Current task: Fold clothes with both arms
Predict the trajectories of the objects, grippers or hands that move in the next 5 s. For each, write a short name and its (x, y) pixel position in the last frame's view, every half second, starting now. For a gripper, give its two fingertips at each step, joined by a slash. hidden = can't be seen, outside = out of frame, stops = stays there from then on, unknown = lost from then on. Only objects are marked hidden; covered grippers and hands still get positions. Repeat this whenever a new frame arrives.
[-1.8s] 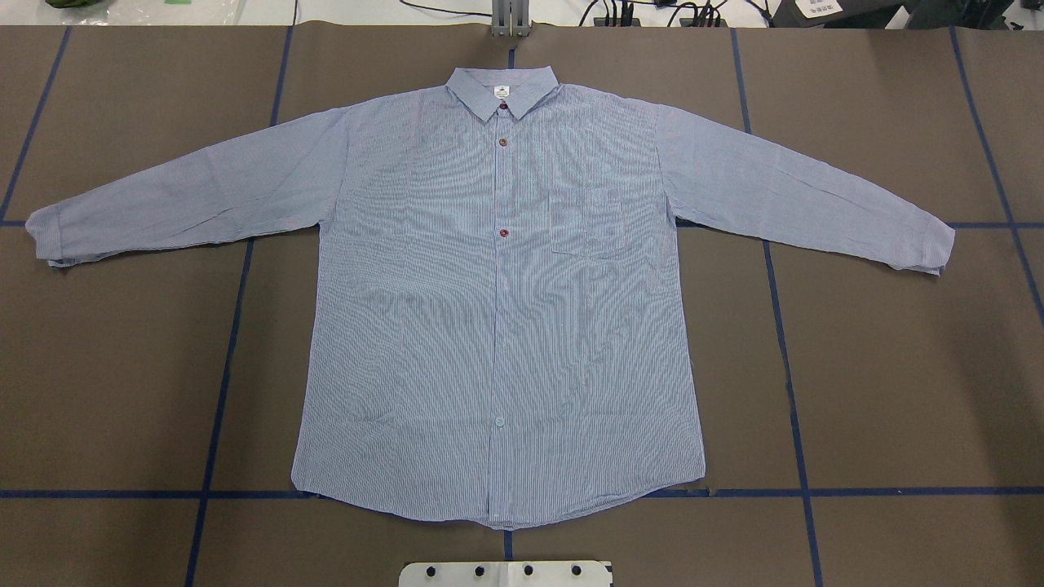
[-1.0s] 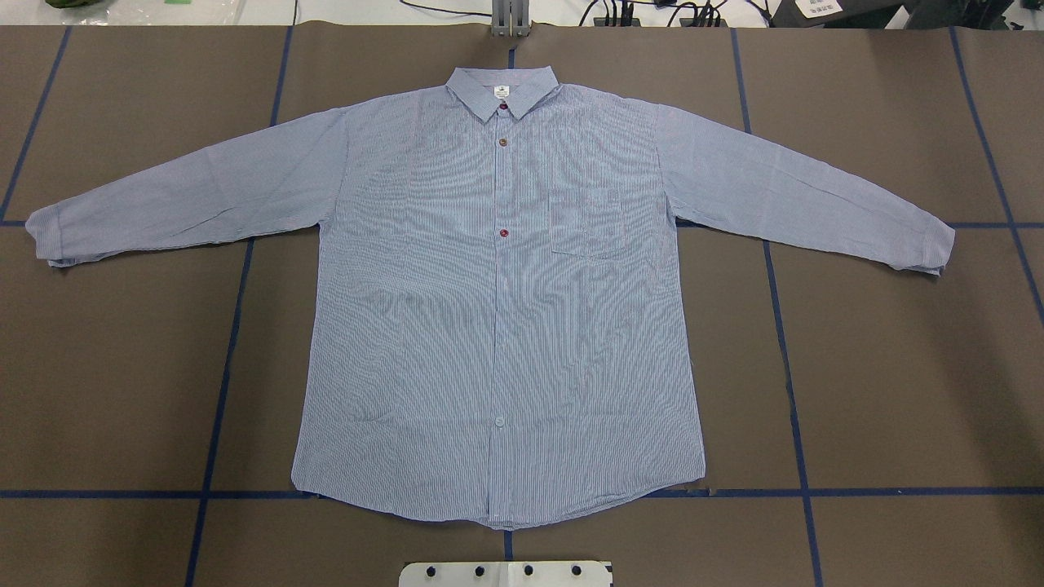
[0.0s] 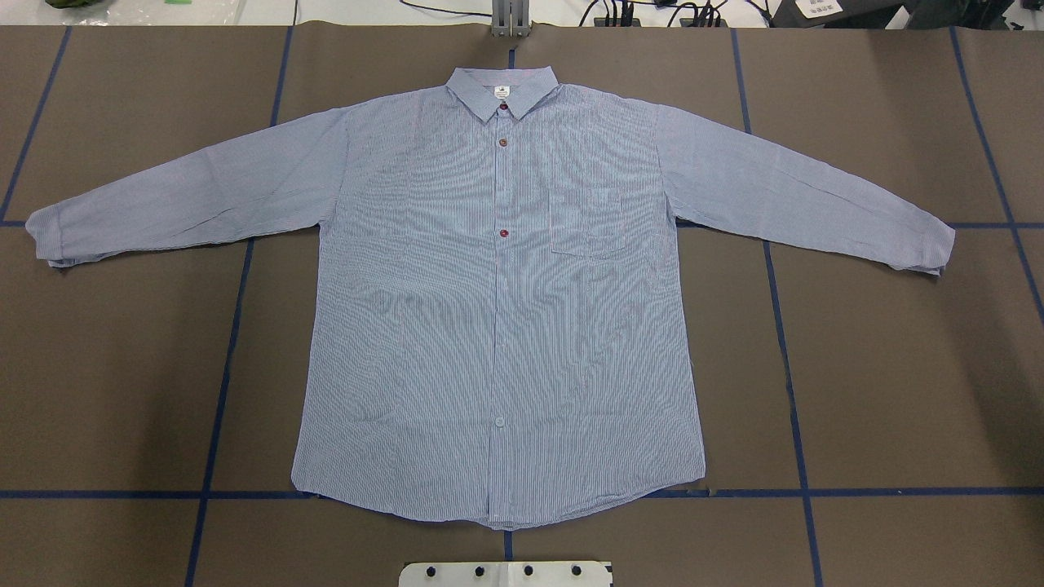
blue striped shirt: (494, 284) (494, 284) (494, 284) (494, 284) (494, 284) (494, 284) (494, 284) (494, 284) (485, 285) (473, 287) (465, 290)
robot's right gripper: outside (947, 231)/(1000, 232) (921, 244)/(964, 249) (919, 250)/(955, 256) (920, 256)/(956, 261) (917, 261)/(949, 265) (930, 265)/(932, 266) (916, 243)/(917, 243) (803, 168)/(803, 168) (623, 141)/(624, 141) (478, 141)/(479, 141)

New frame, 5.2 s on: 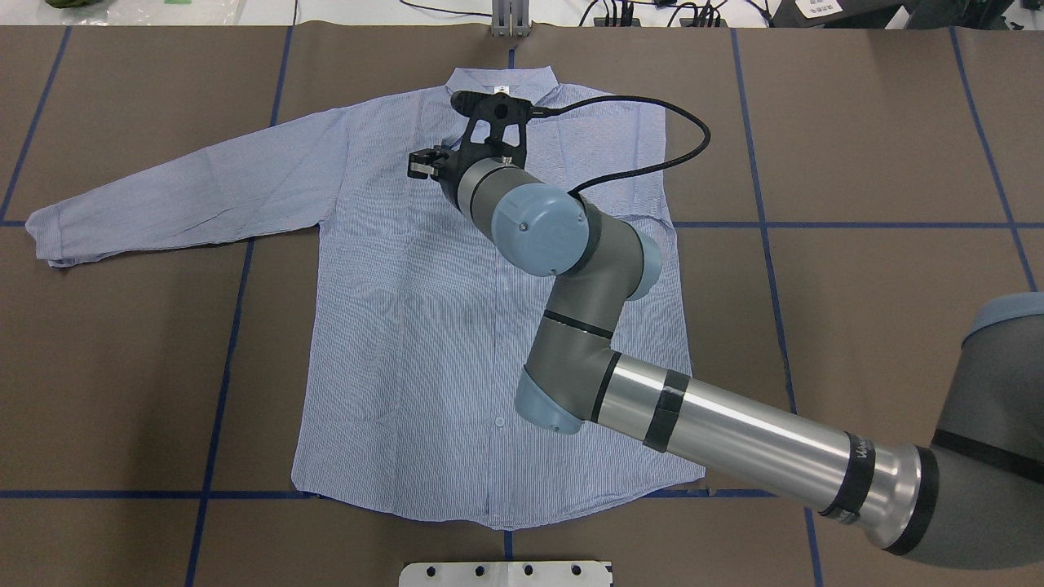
robot's left gripper: outside outside outside outside outside outside outside outside/(5, 233) (29, 245)/(63, 243) (46, 251)/(80, 248) (40, 257)/(73, 255)
robot's right gripper: (439, 152)/(439, 152) (425, 191)/(426, 191) (417, 199)/(421, 199) (379, 194)/(424, 183) (420, 157)/(483, 151) (559, 129)/(623, 120) (745, 125)/(807, 106) (846, 129)/(904, 106) (860, 136)/(917, 112) stops

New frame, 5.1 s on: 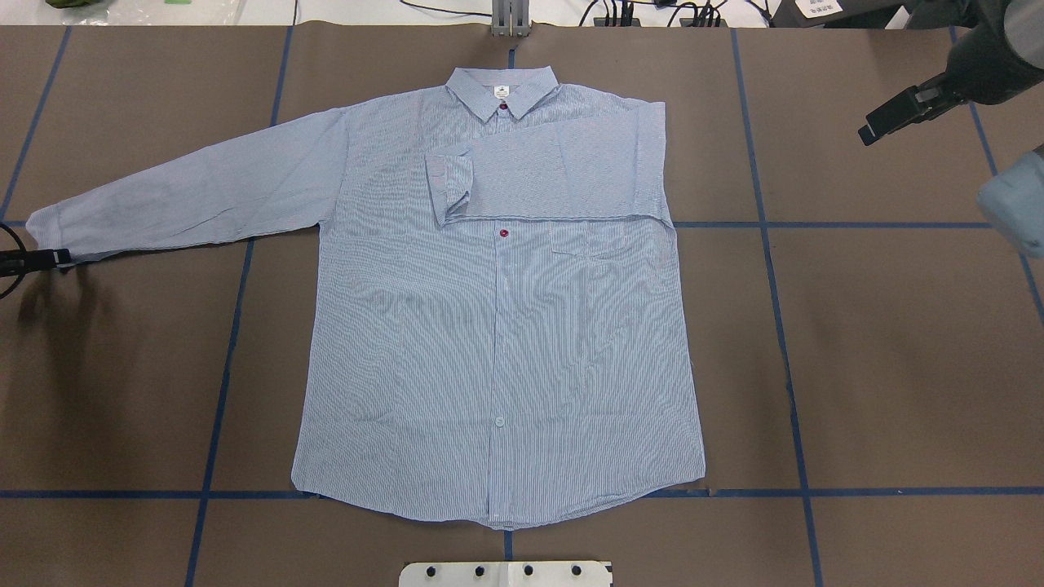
blue striped shirt: (462, 292) (459, 293) (460, 293) (466, 292) (477, 296) (488, 300) (498, 305) stops
robot's left gripper: (45, 257)/(69, 256) (49, 265)/(50, 265) (86, 238)/(87, 239) (203, 181)/(204, 181) (382, 162)/(384, 163) (499, 162)/(500, 162) (547, 194)/(548, 194) (563, 234)/(570, 234) (539, 250)/(589, 253) (442, 281)/(503, 294) (344, 340)/(404, 351)
robot's right gripper: (863, 138)/(921, 114) (863, 138)/(921, 114) (863, 139)/(921, 115) (863, 139)/(922, 116) (863, 139)/(922, 116) (863, 139)/(922, 116) (863, 139)/(923, 115) (864, 138)/(923, 115) (853, 138)/(915, 119) (749, 218)/(818, 213) (688, 356)/(760, 358)

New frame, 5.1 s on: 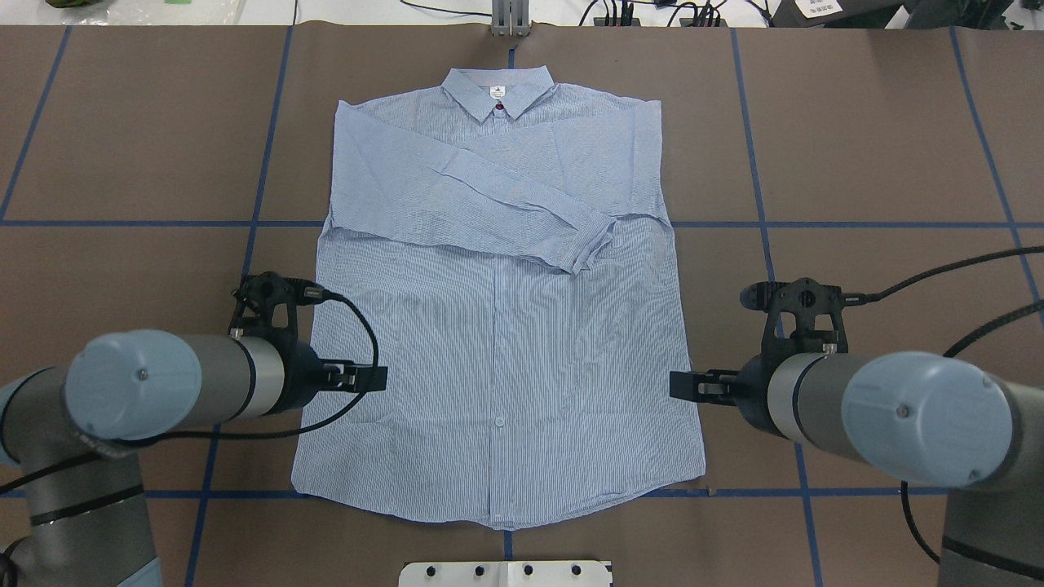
robot's left gripper: (327, 361)/(387, 370) (278, 428)/(338, 433) (273, 458)/(333, 461) (290, 474)/(321, 476) (294, 477)/(317, 478) (301, 479)/(310, 479) (305, 478)/(306, 478) (309, 479)/(309, 479) stops
robot's right gripper: (683, 377)/(755, 380) (680, 409)/(751, 412) (680, 411)/(751, 414) (679, 412)/(750, 414) (679, 413)/(750, 415) (679, 416)/(750, 418) (681, 423)/(751, 424) (679, 440)/(741, 442) (689, 451)/(719, 453) (692, 455)/(721, 457) (691, 462)/(715, 464)

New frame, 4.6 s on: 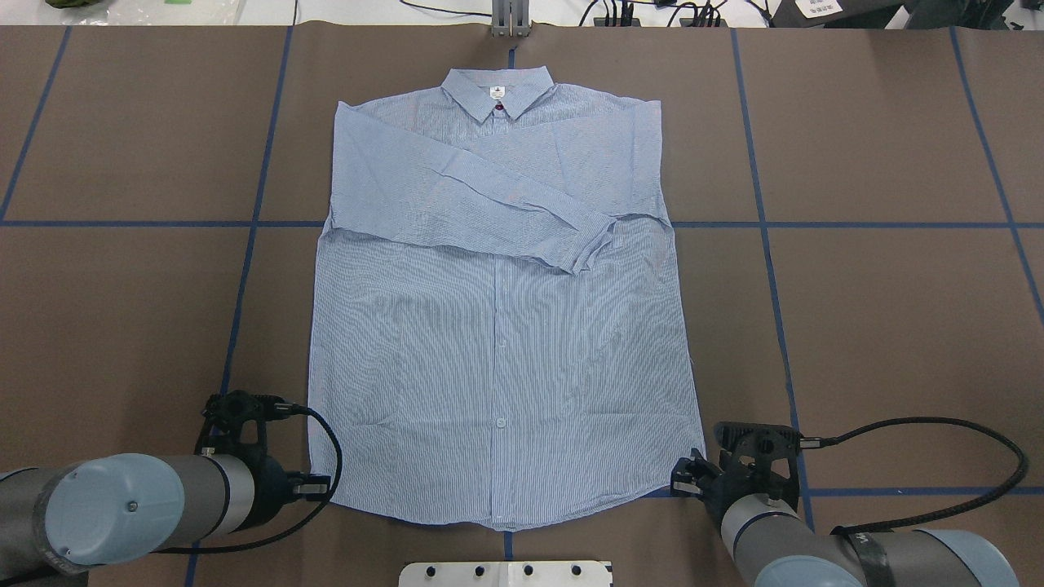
blue striped shirt: (501, 307) (501, 307) (501, 307) (501, 307) (502, 308) (501, 326) (498, 358) (494, 324) (492, 271) (499, 264) (500, 262)
robot's left gripper: (315, 481)/(316, 481) (316, 482)/(316, 482) (316, 482)/(317, 482) (317, 482)/(318, 482) (321, 481)/(321, 481) (310, 506)/(310, 506) (255, 514)/(256, 514) (274, 367)/(275, 367) (268, 230)/(269, 230) (302, 195)/(303, 195) (315, 196)/(315, 196)
robot's right gripper: (692, 455)/(720, 457) (691, 463)/(714, 465) (693, 468)/(711, 469) (700, 469)/(705, 470) (699, 461)/(700, 462) (733, 456)/(734, 456) (755, 432)/(755, 433) (724, 350)/(725, 350) (690, 235)/(691, 236) (679, 164)/(679, 164) (645, 159)/(646, 159)

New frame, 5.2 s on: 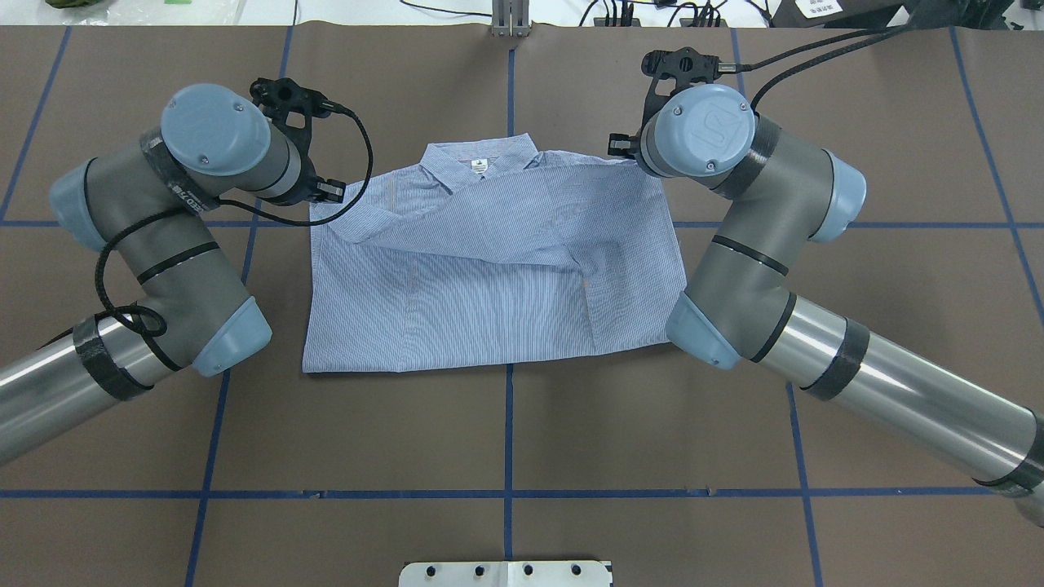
blue striped shirt: (499, 261) (494, 255) (491, 253) (491, 255) (491, 256) (491, 256) (491, 256) (491, 256) (482, 257) (448, 258) (412, 239)
robot's left gripper: (316, 195)/(316, 195) (316, 185)/(316, 185) (308, 173)/(308, 174) (293, 164)/(315, 171) (254, 193)/(313, 211) (271, 286)/(327, 296) (293, 334)/(346, 341) (317, 355)/(344, 359) (315, 360)/(316, 360) (245, 298)/(246, 298) (222, 159)/(223, 159)
robot's right gripper: (645, 154)/(646, 154) (647, 135)/(647, 135) (645, 136)/(645, 136) (630, 123)/(655, 125) (620, 124)/(679, 129) (622, 125)/(682, 130) (621, 128)/(681, 133) (619, 130)/(679, 135) (615, 136)/(675, 140) (612, 139)/(671, 144) (605, 145)/(664, 149)

